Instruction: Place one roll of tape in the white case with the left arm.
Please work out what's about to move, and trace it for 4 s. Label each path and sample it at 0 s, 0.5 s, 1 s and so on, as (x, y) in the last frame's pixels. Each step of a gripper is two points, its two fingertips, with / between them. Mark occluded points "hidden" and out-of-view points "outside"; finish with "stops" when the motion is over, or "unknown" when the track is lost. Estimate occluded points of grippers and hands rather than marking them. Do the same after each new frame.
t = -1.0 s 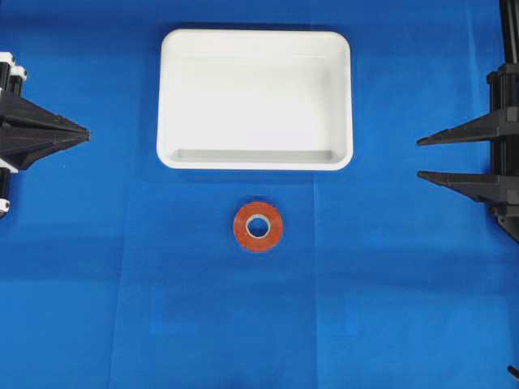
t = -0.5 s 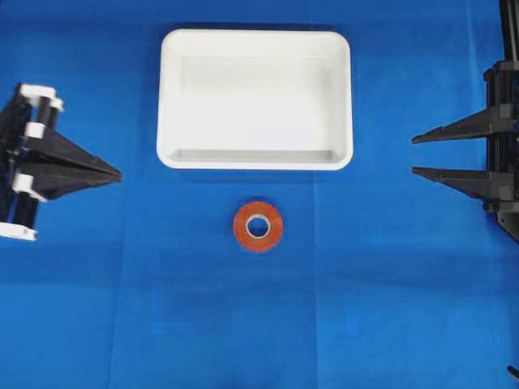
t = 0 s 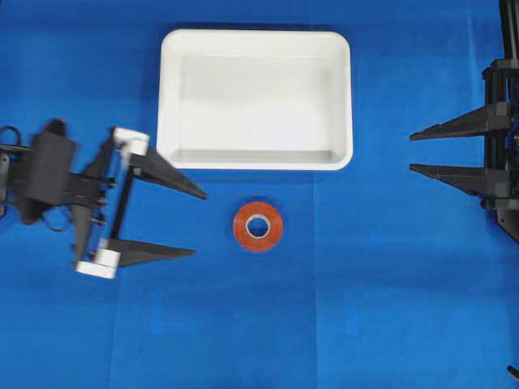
orange tape roll: (258, 226) (258, 226) (258, 226) (256, 222) (254, 187) (252, 122) stops
robot's left gripper: (202, 192)/(187, 256) (247, 217)/(243, 271) (258, 228)/(256, 277) (254, 230)/(254, 246) (257, 193)/(257, 212) (257, 113)/(260, 130) (251, 107)/(258, 149) (237, 96)/(242, 141) (193, 99)/(194, 151)

